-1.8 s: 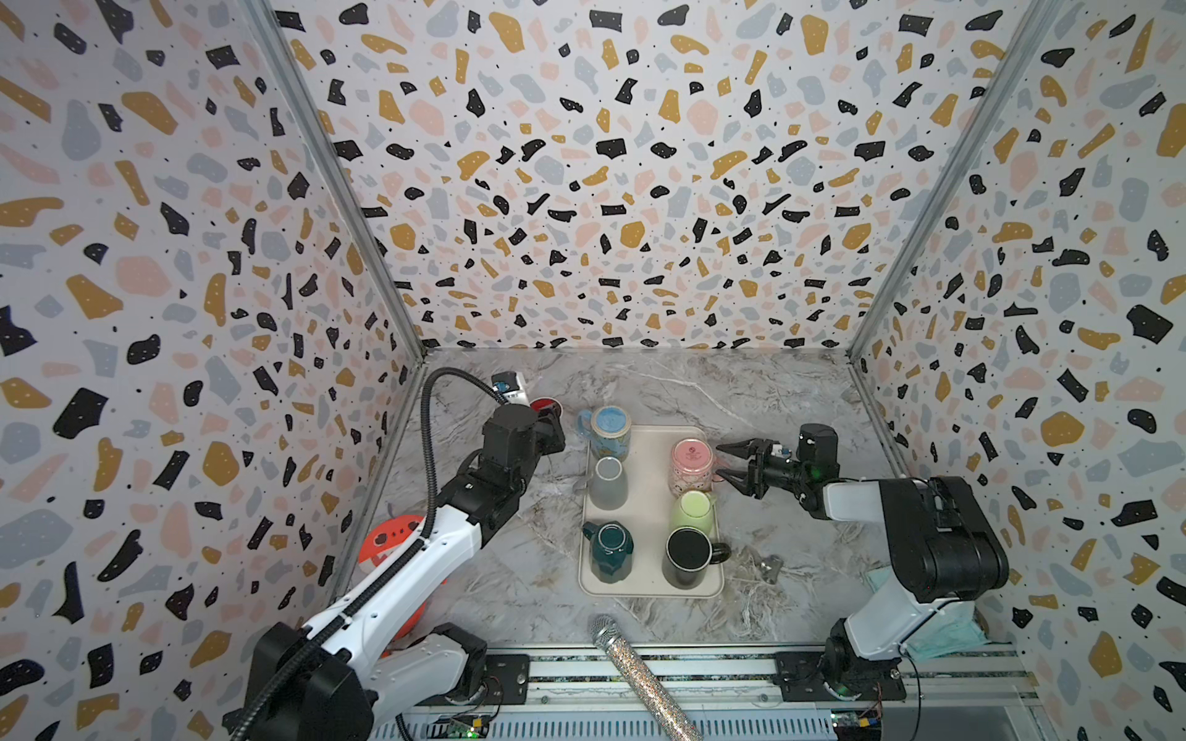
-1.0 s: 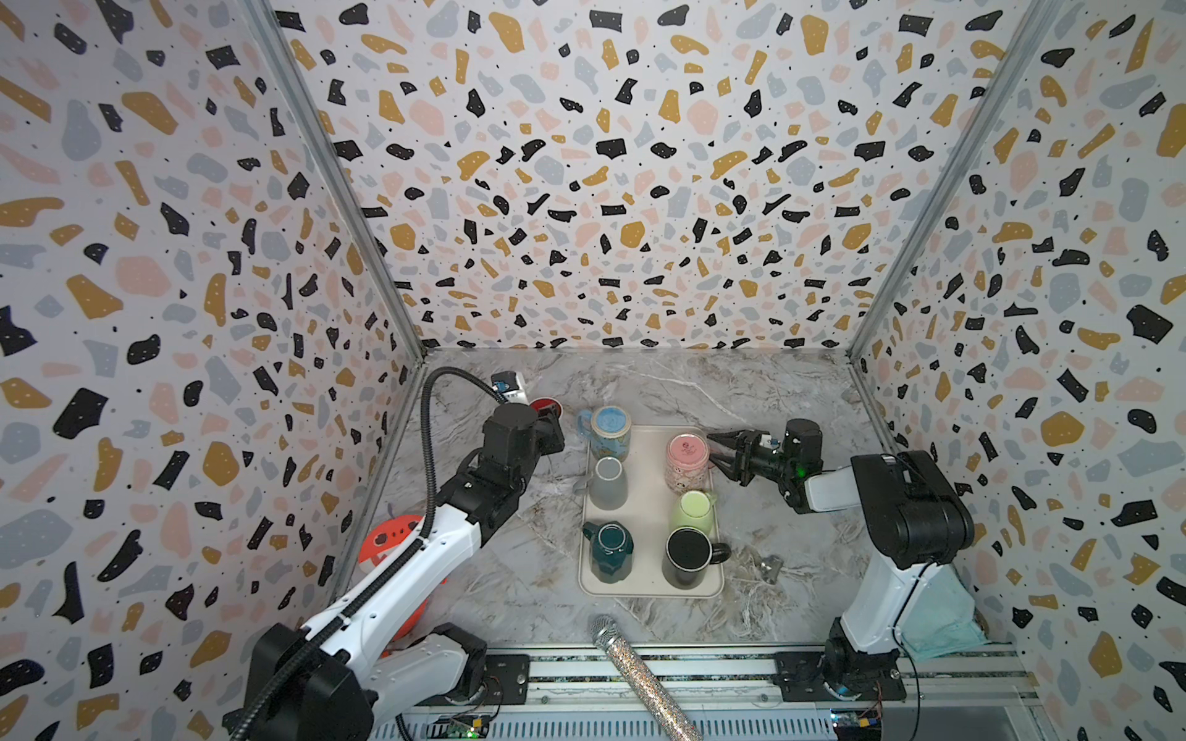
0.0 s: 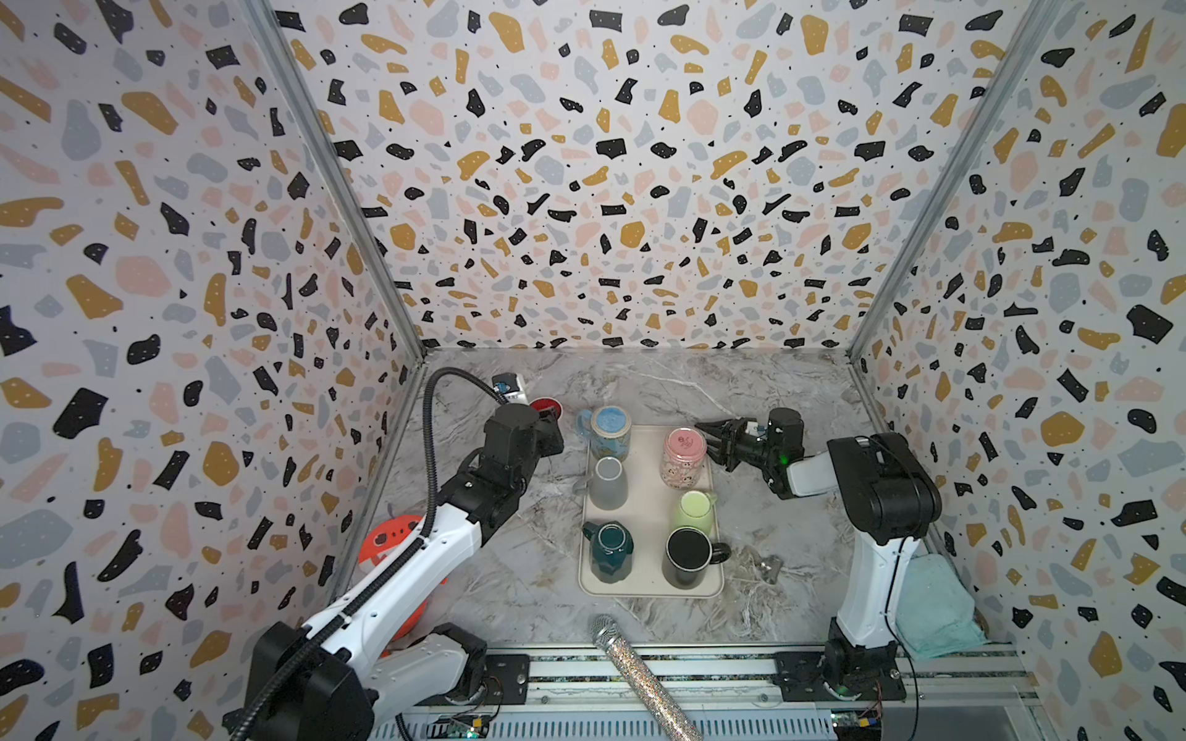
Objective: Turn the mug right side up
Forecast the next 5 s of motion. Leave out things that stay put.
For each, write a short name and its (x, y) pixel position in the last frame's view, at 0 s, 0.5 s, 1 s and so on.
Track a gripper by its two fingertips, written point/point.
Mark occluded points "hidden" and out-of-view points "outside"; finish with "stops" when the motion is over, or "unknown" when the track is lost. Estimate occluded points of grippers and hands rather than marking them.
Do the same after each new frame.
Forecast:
pink mug: (684, 456) (680, 445) (674, 419) (668, 402) (659, 397) (653, 395) (652, 395) (652, 396) (653, 398) (652, 393) (619, 363)
left gripper: (530, 411)/(560, 413) (530, 411)/(560, 413) (528, 394)/(558, 397) (563, 346)/(590, 350) (613, 344)/(621, 362) (645, 355)/(640, 381) (650, 372)/(643, 391) (651, 385)/(645, 396) (650, 388)/(645, 395) (649, 380)/(644, 387) (612, 353)/(612, 360)
right gripper: (695, 424)/(702, 441) (678, 411)/(688, 422) (672, 386)/(679, 395) (656, 370)/(664, 380) (645, 384)/(652, 392) (638, 395)/(643, 402) (636, 395)/(641, 403) (636, 396)/(641, 404) (638, 394)/(643, 405) (648, 387)/(647, 401) (665, 383)/(658, 395)

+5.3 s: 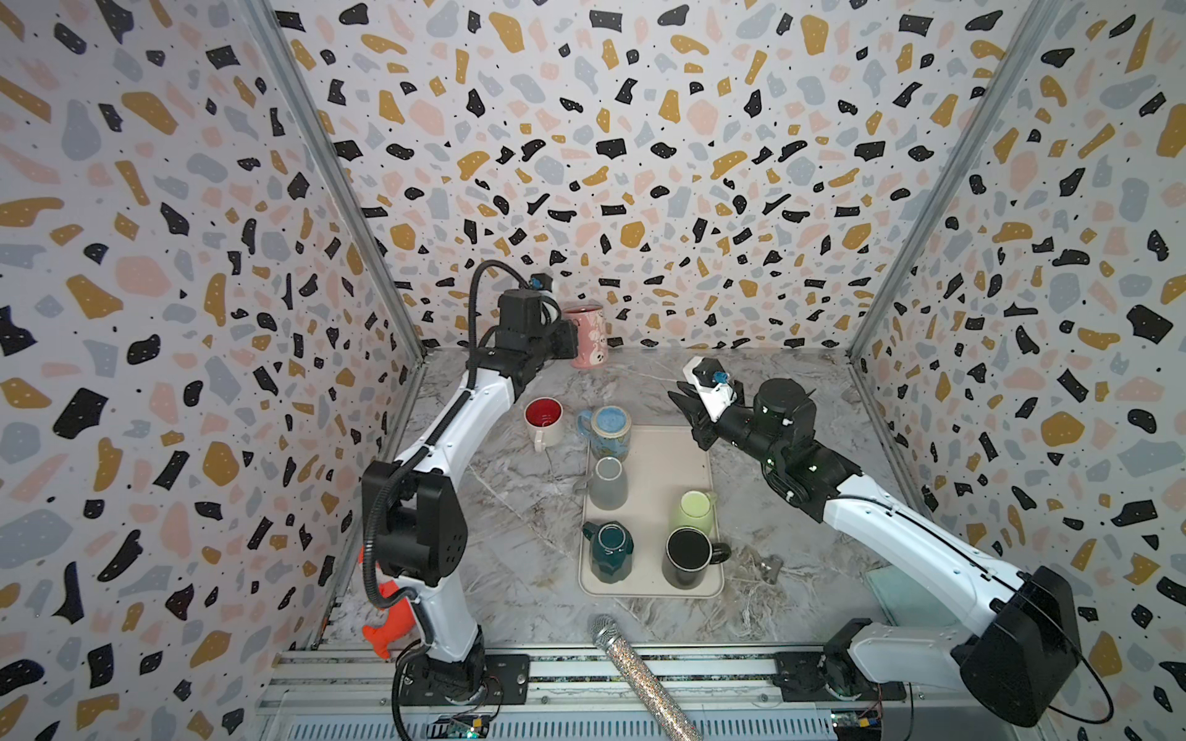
pink mug: (586, 337) (523, 355) (496, 362) (496, 369) (497, 372) stops
left gripper: (573, 335)/(576, 341) (514, 357)/(522, 359) (493, 368)/(501, 369) (494, 376)/(501, 376) (495, 378)/(504, 378) (492, 379)/(516, 379) (490, 383)/(520, 384) (517, 401)/(547, 406) (536, 432)/(560, 444) (548, 425)/(566, 442) (554, 411)/(570, 430)

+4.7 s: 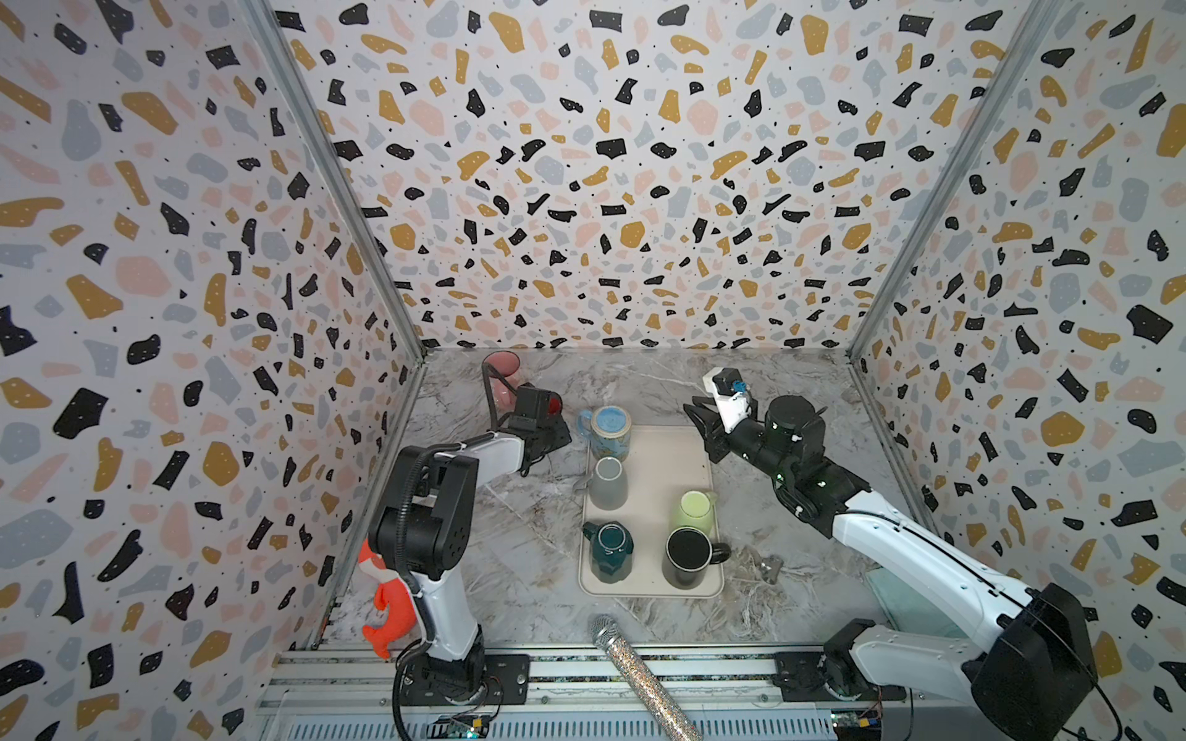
light blue mug with yellow interior: (608, 432) (608, 432) (608, 432) (608, 432) (608, 432) (610, 434) (612, 439) (614, 440) (624, 429) (630, 422) (632, 398)
left gripper: (552, 419)/(569, 437) (555, 405)/(571, 425) (558, 391)/(573, 411) (558, 374)/(573, 390) (570, 402)/(586, 393) (578, 424)/(595, 403) (583, 432)/(600, 410) (590, 429)/(603, 412) (601, 418)/(610, 408) (613, 407)/(622, 398) (621, 385)/(629, 378)

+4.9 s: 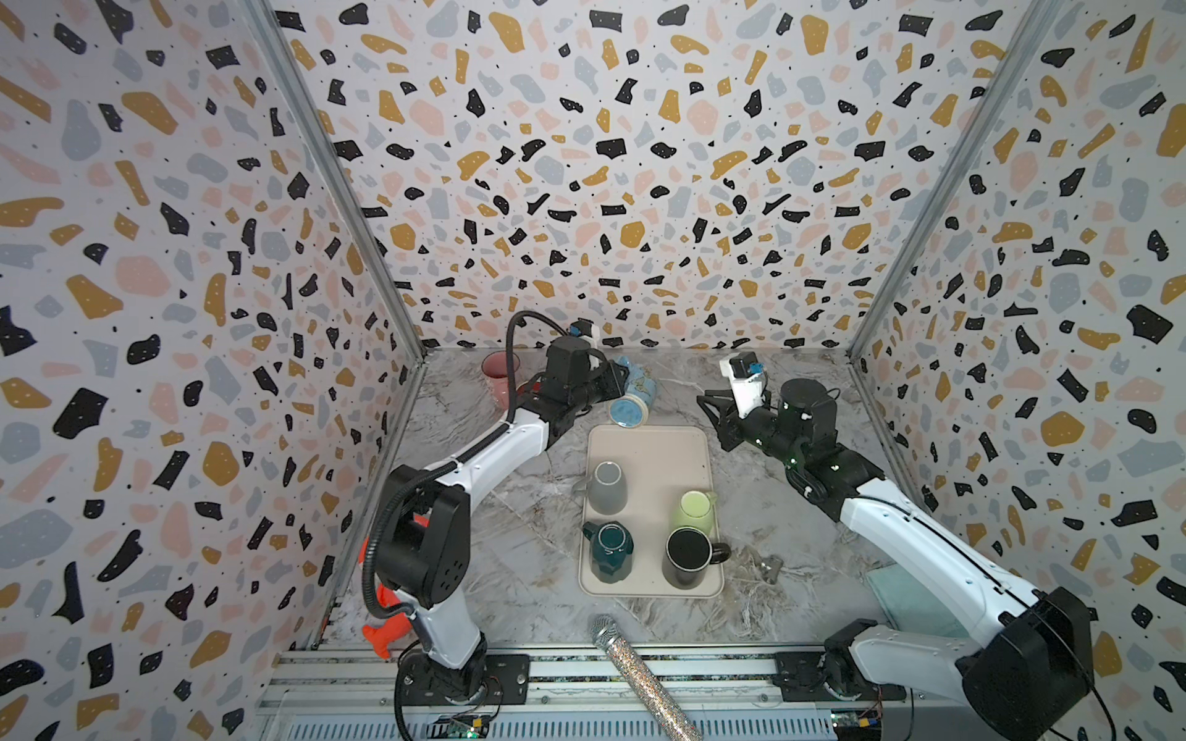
left gripper: (621, 383)/(628, 376) (622, 390)/(631, 384) (615, 391)/(625, 390) (618, 395)/(628, 395) (625, 401)/(634, 401) (629, 407)/(638, 407) (630, 413)/(639, 413) (628, 416)/(639, 416) (626, 417)/(637, 417) (624, 414)/(636, 414) (622, 403)/(636, 401)
right gripper: (706, 391)/(697, 398) (691, 383)/(681, 391) (682, 374)/(678, 382) (671, 369)/(672, 379) (661, 365)/(664, 378) (653, 366)/(660, 381) (649, 374)/(657, 387) (646, 381)/(654, 391) (645, 386)/(652, 395) (644, 387)/(651, 396) (639, 379)/(646, 388)

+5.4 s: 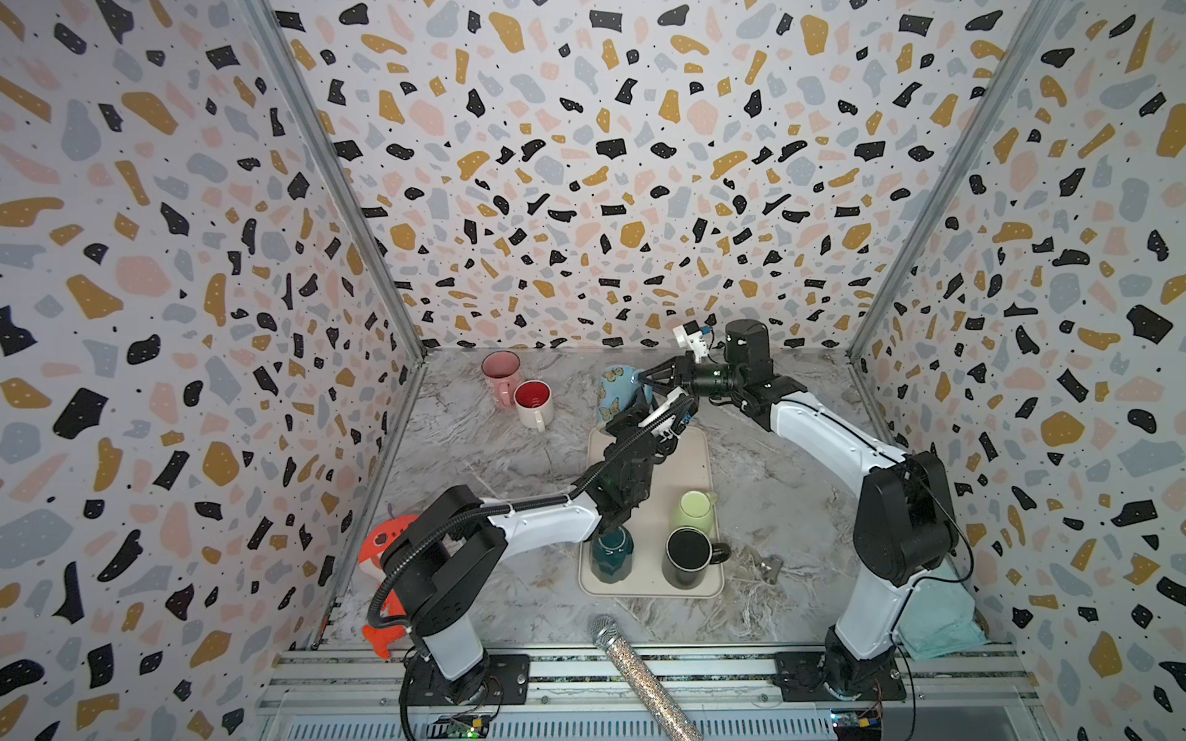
light blue mug with yellow interior: (621, 391) (625, 391) (632, 391) (661, 403) (689, 408) (721, 404) (741, 395) (748, 396) (753, 399) stops
left gripper: (621, 400)/(637, 395) (623, 398)/(647, 391) (628, 391)/(654, 395) (632, 376)/(661, 387) (628, 361)/(659, 375) (613, 350)/(648, 363) (607, 358)/(642, 367) (604, 360)/(639, 368) stops
right gripper: (637, 376)/(643, 383) (639, 374)/(645, 382) (641, 374)/(647, 382) (661, 378)/(667, 386) (679, 383)/(685, 391) (704, 393)/(710, 399) (727, 396)/(734, 400) (733, 396)/(741, 400) (735, 399)/(746, 401) (731, 402)/(750, 403) (726, 404)/(751, 406)

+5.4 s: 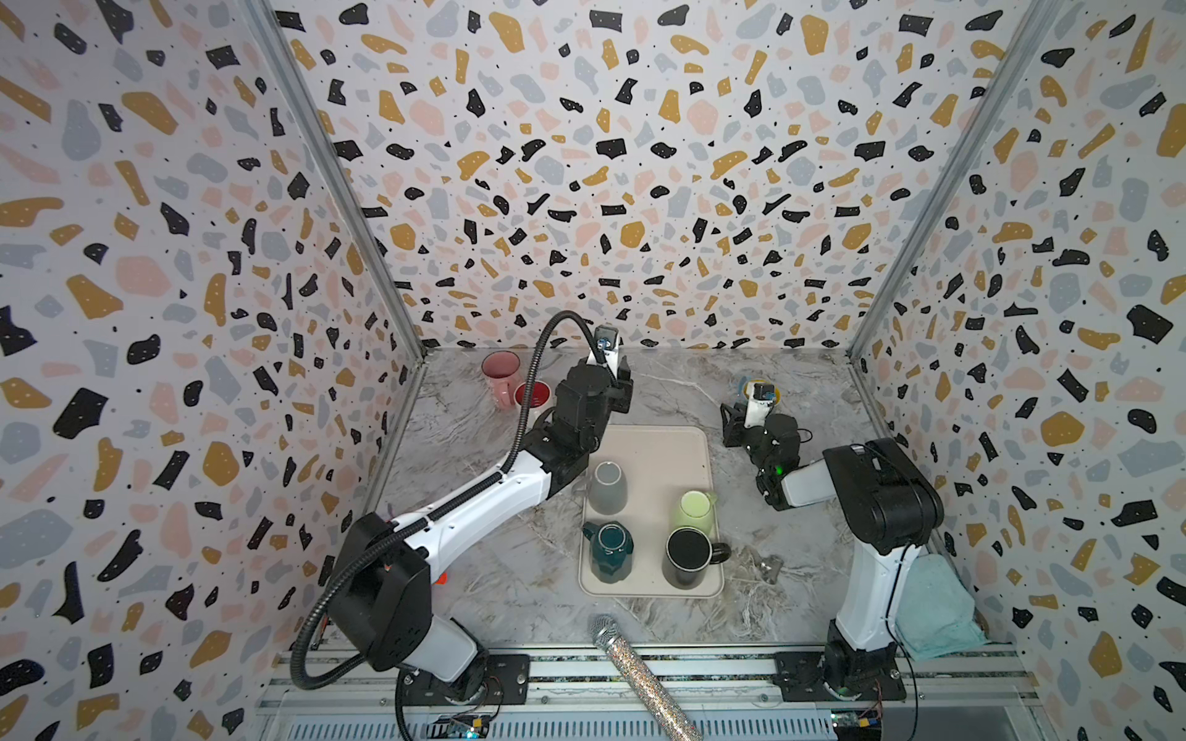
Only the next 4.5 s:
left gripper: (595, 365)/(628, 371) (576, 363)/(608, 369) (560, 363)/(590, 367) stops
right gripper: (723, 406)/(752, 408) (719, 389)/(747, 393) (719, 417)/(741, 429) (718, 457)/(733, 478) (713, 478)/(723, 501) (709, 483)/(716, 505) (705, 479)/(713, 502) (699, 478)/(709, 499) (695, 477)/(706, 494) (693, 480)/(704, 489)

